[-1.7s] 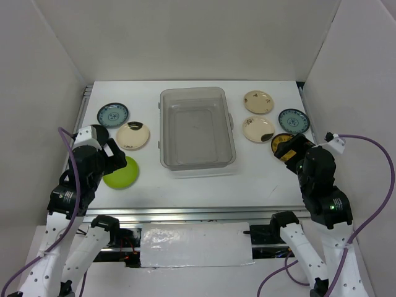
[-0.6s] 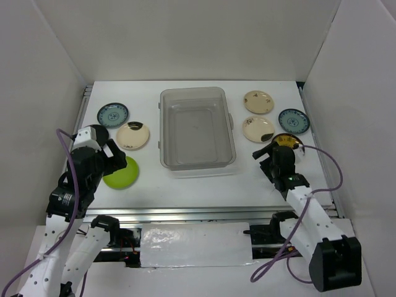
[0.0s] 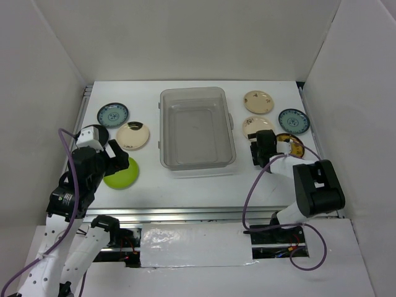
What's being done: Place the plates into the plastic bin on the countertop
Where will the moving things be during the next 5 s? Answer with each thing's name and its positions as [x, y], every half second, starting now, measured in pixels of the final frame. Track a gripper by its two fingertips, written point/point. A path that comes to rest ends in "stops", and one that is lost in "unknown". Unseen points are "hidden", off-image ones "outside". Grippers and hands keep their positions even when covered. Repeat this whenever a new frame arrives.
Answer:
cream plate with dark patch: [258, 129] [258, 129] [258, 129] [257, 127] [253, 122] [250, 122] [255, 117] [226, 107] [208, 116] [200, 122] [197, 124]
robot's left gripper: [105, 159]/[127, 153] [107, 159]/[129, 154] [107, 159]/[129, 154] [107, 159]/[129, 154] [107, 159]/[129, 154] [107, 159]/[129, 154] [107, 159]/[129, 154] [106, 159]/[127, 153] [106, 159]/[128, 153] [106, 160]/[128, 154] [107, 181]/[122, 164]
robot's right gripper: [250, 136]/[254, 154] [255, 133]/[256, 143] [255, 131]/[257, 146] [256, 132]/[257, 142] [257, 133]/[257, 135] [256, 134]/[256, 135] [262, 128]/[262, 129] [246, 113]/[246, 114] [211, 121]/[211, 122] [201, 118]/[216, 128] [207, 137]/[223, 140]

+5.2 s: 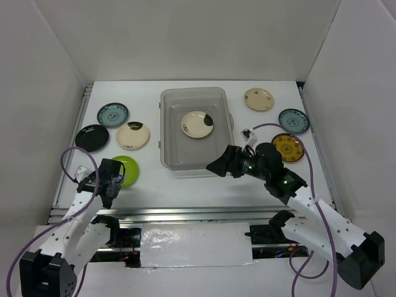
lime green plate: [121, 172] [121, 172] [121, 172] [124, 168] [154, 145] [184, 121] [196, 116] [196, 120] [197, 124] stops
robot's left gripper: [109, 199]/[119, 180] [110, 197]/[115, 177] [111, 191]/[113, 184] [108, 186]/[108, 186] [119, 146]/[119, 146] [174, 113]/[174, 113] [176, 115]/[187, 111] [171, 118]/[191, 116] [132, 161]/[153, 162] [128, 162]/[149, 164] [126, 161]/[147, 162]
robot's right gripper: [207, 166]/[220, 166] [207, 176]/[217, 173] [207, 177]/[217, 174] [212, 175]/[223, 171] [232, 154]/[247, 159] [255, 145]/[270, 156] [260, 145]/[275, 156] [278, 155]/[287, 173] [290, 152]/[292, 171] [292, 148]/[293, 162] [292, 152]/[292, 155]

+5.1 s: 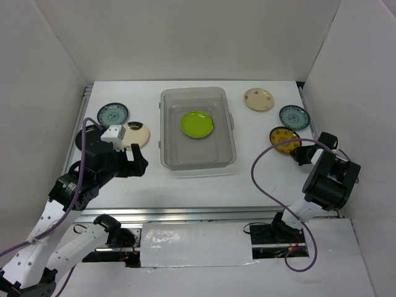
yellow patterned plate: [285, 140] [270, 133] [224, 116] [198, 115] [197, 123] stops
blue patterned plate: [295, 117] [295, 117] [295, 117] [295, 117] [295, 117] [295, 117] [295, 117] [295, 117] [293, 113] [293, 99] [224, 95]
robot's left gripper: [125, 161]/[147, 162] [120, 159]/[142, 159] [115, 159]/[138, 158] [114, 160]/[136, 158] [115, 160]/[137, 158] [115, 159]/[137, 157] [119, 160]/[140, 159] [119, 159]/[140, 158] [118, 159]/[140, 158] [115, 159]/[137, 157] [99, 162]/[120, 152]
robot's right gripper: [292, 153]/[292, 153] [278, 144]/[278, 144] [241, 107]/[241, 107] [211, 119]/[211, 119] [205, 104]/[218, 117] [271, 128]/[274, 146] [284, 120]/[280, 135] [293, 117]/[289, 129] [290, 125]/[290, 125] [289, 116]/[289, 116] [233, 103]/[233, 103]

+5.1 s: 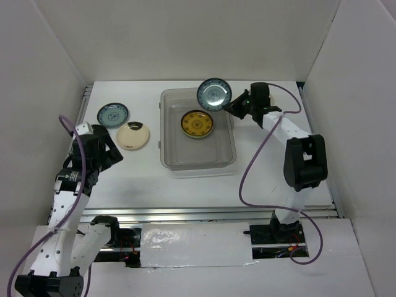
blue patterned plate: [214, 95] [199, 116] [197, 122] stops
black plate: [92, 138] [92, 138] [92, 138] [92, 138] [92, 137] [92, 137] [122, 117] [153, 97] [188, 94] [191, 105] [194, 115]
blue patterned plate: [113, 115] [113, 115] [113, 115] [113, 115] [113, 115] [113, 115] hidden hidden [118, 108] hidden hidden
robot's left gripper: [97, 162]/[118, 152] [93, 163]/[113, 151] [98, 163]/[117, 151] [100, 166]/[107, 147] [103, 160]/[103, 142] [97, 153]/[96, 141] [97, 149]/[97, 149] [95, 124]/[95, 124] [185, 111]/[185, 111] [184, 111]/[184, 111] [171, 112]/[183, 106]
robot's right gripper: [225, 107]/[225, 107] [210, 125]/[210, 125] [196, 119]/[211, 128] [194, 150]/[209, 151] [179, 201]/[185, 195] [178, 204]/[183, 196] [180, 199]/[185, 192] [189, 181]/[197, 176] [225, 156]/[237, 158] [230, 161]/[242, 163] [231, 159]/[243, 161]

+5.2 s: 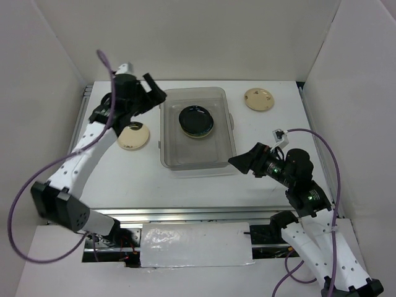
cream plate with dark patch: [133, 135] [133, 135] [133, 135] [131, 119] [153, 108] [188, 114] [194, 119] [197, 120] stops
beige floral plate: [259, 100] [259, 100] [259, 100] [259, 100] [259, 100] [259, 100] [259, 100] [259, 99] [259, 99] [259, 100] [248, 99]
robot's left gripper: [147, 104]/[164, 94] [110, 152]/[121, 137] [118, 146]/[123, 138] [109, 147]/[109, 147] [143, 114]/[143, 114] [175, 109]/[175, 109] [175, 116]/[188, 112] [156, 120]/[174, 114] [139, 158]/[158, 152] [138, 158]/[156, 152] [125, 158]/[139, 146]
robot's right gripper: [229, 159]/[241, 161] [220, 170]/[230, 168] [219, 172]/[229, 169] [219, 171]/[229, 168] [225, 159]/[237, 162] [232, 155]/[243, 160] [233, 157]/[244, 161] [245, 140]/[255, 153] [260, 103]/[264, 119] [263, 104]/[264, 109] [264, 117]/[264, 117]

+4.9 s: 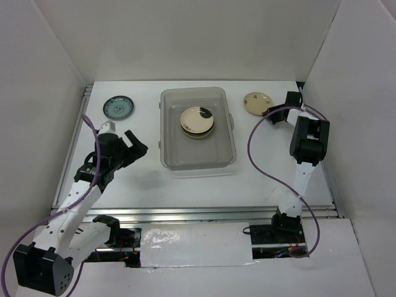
beige floral plate: [259, 103] [220, 88] [196, 119] stops
blue patterned plate: [118, 108] [118, 108] [118, 108] [118, 108] [118, 108] [119, 107] [121, 107] [124, 118] [174, 107] [200, 115] [197, 118]
robot's left gripper: [130, 157]/[146, 147] [119, 159]/[132, 144] [120, 155]/[132, 141] [121, 157]/[134, 144] [115, 155]/[121, 137] [117, 132]/[120, 115] [115, 121]/[116, 117] [111, 133]/[111, 133] [172, 116]/[172, 116] [188, 118]/[188, 118] [167, 117]/[183, 107]
robot's right gripper: [263, 114]/[263, 114] [233, 97]/[233, 97] [210, 125]/[210, 125] [206, 114]/[218, 122] [209, 127]/[225, 130] [204, 178]/[211, 177] [205, 177]/[211, 175] [210, 172]/[219, 169] [218, 165]/[229, 166] [223, 169]/[234, 171] [225, 168]/[237, 170]

